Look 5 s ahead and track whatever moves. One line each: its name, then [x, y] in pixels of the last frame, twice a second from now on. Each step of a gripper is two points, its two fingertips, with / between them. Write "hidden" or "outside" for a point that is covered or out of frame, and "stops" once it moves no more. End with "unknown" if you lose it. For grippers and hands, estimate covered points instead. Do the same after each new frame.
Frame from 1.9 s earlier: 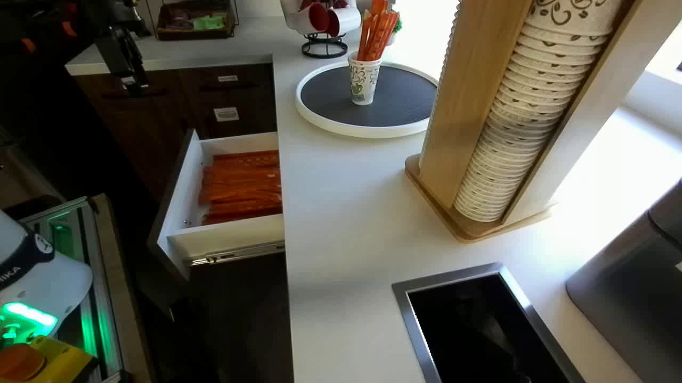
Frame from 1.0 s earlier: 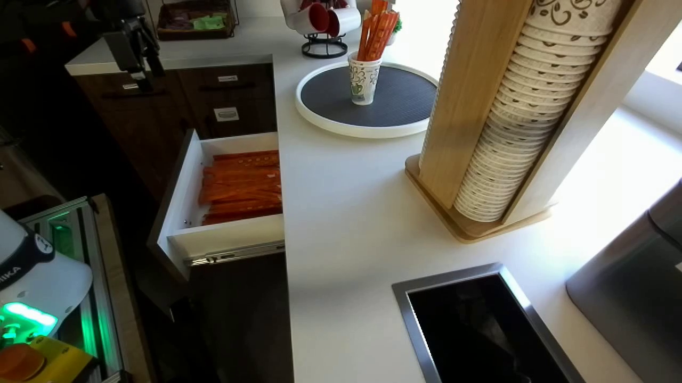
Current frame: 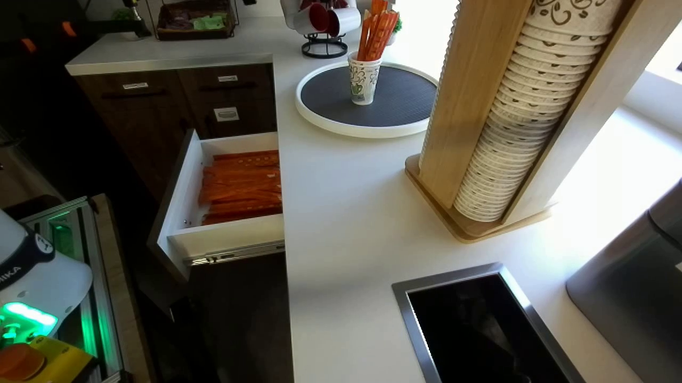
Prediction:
gripper: [253, 3]/outside outside outside outside [347, 4]/outside [352, 8]/outside [352, 22]/outside [354, 23]/[380, 1] [356, 23]/[370, 11] [354, 25]/[368, 14] [361, 24]/[366, 20]

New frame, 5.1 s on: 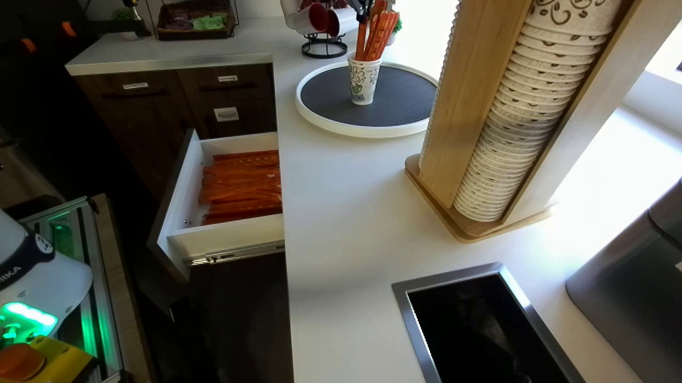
orange chopstick packet: [360, 53] [362, 52] [362, 51] [360, 50] [360, 47] [360, 43] [361, 34] [360, 30] [360, 36] [364, 41] [374, 44]
bundle of orange chopstick packets: [374, 48] [376, 49] [378, 49] [372, 49] [372, 49] [373, 49] [372, 52] [357, 60] [345, 61] [343, 60] [353, 55]
gripper: [362, 24]/[365, 21] [363, 22]/[365, 20] [363, 16]/[365, 14] [361, 18]/[363, 16] [361, 15]/[362, 14] [361, 8]/[363, 7] outside outside [362, 6]/[363, 5] [364, 10]/[365, 8] [377, 10]/[378, 8]

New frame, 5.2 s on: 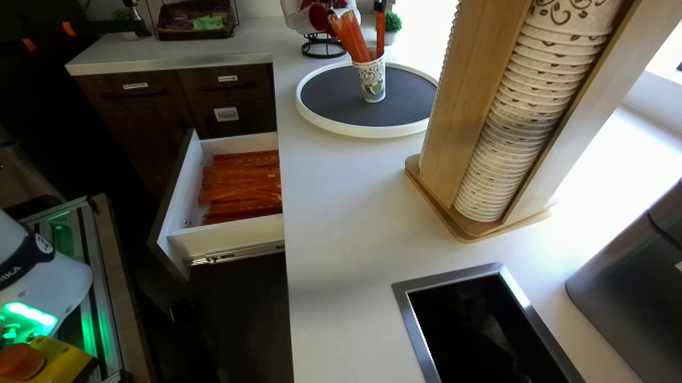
patterned paper cup: [371, 77] [377, 76] [381, 76] [385, 76] [389, 76] [393, 77] [396, 79] [395, 79] [395, 78] [393, 77] [389, 77]
orange chopstick packet: [379, 46] [385, 46] [390, 46] [395, 47] [399, 50] [401, 52] [403, 54] [403, 54] [403, 50] [401, 46] [399, 42]
bundle of orange chopstick packets: [359, 52] [364, 51] [368, 51] [372, 51] [378, 50] [383, 50] [388, 49] [388, 49] [387, 49] [384, 50] [375, 53]
gripper: [381, 12]/[382, 10] [386, 11]/[387, 10] [389, 12]/[390, 11] [394, 13]/[395, 11] [398, 16]/[400, 14] [402, 20]/[404, 19] [403, 23]/[405, 21] [403, 21]/[404, 19] [404, 16]/[405, 14] [401, 11]/[402, 9] [400, 7]/[401, 5]

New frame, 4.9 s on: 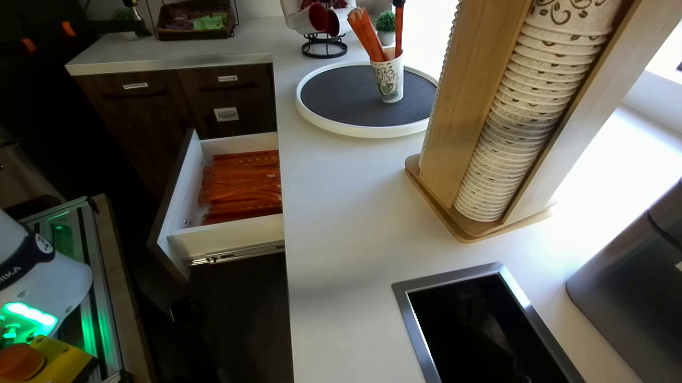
orange chopstick packet: [399, 41] [400, 45] [401, 47] [401, 46] [387, 46] [378, 48] [379, 48] stops
bundle of orange chopstick packets: [376, 52] [374, 57] [389, 67] [394, 65] [385, 66] [379, 70] [383, 68] [387, 65] [391, 62] [394, 59] [392, 57]
gripper: [400, 7]/[401, 5] [402, 12]/[403, 10] [403, 14]/[404, 13] [402, 13]/[404, 12] [390, 13]/[391, 12] [378, 18]/[378, 17] [381, 18]/[381, 16] [378, 16]/[378, 15] [379, 14]/[378, 13] stops

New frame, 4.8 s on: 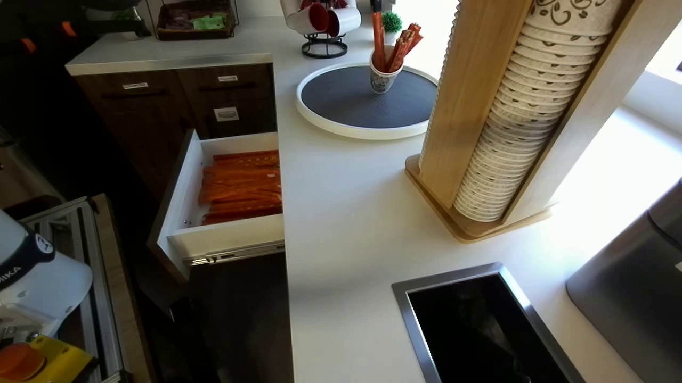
patterned paper cup: [385, 71] [386, 66] [386, 63] [392, 62] [400, 63] [407, 65] [411, 69] stops
orange chopstick packet: [379, 45] [381, 41] [384, 39] [391, 39] [399, 42] [407, 45] [410, 48] [408, 50] stops
bundle of orange chopstick packets: [395, 56] [386, 57] [365, 48] [376, 45] [387, 40] [398, 38] [408, 39] [414, 41] stops
gripper: [379, 12]/[377, 11] [381, 9]/[380, 8] [384, 8]/[382, 7] [391, 9]/[390, 8] [401, 11]/[399, 10] [409, 14]/[408, 12] [412, 16]/[412, 15] [411, 18]/[411, 17] [408, 19]/[408, 17] stops

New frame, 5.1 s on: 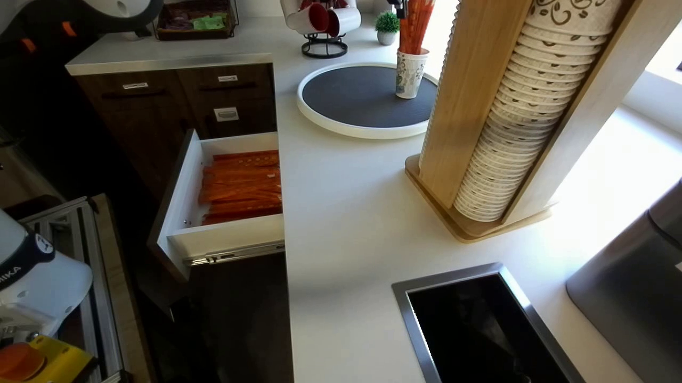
patterned paper cup: [410, 73] [409, 74] [403, 79] [395, 83] [388, 86] stops
orange chopstick packet: [405, 51] [403, 52] [395, 54] [387, 57] [380, 60] [376, 60] [374, 61] [375, 61] [378, 61] [381, 59] [382, 55]
bundle of orange chopstick packets: [413, 43] [412, 45] [408, 49] [403, 53] [396, 55] [393, 56] [391, 57] [391, 59] [394, 60] stops
gripper: [404, 18]/[405, 17] [402, 19]/[403, 17] [399, 19]/[400, 18] [389, 21]/[390, 20] [374, 24]/[375, 23] [369, 26]/[370, 25] [367, 27]/[368, 26] [370, 27]/[371, 26] [374, 27]/[375, 25] [379, 24]/[380, 22] [382, 18]/[382, 16]

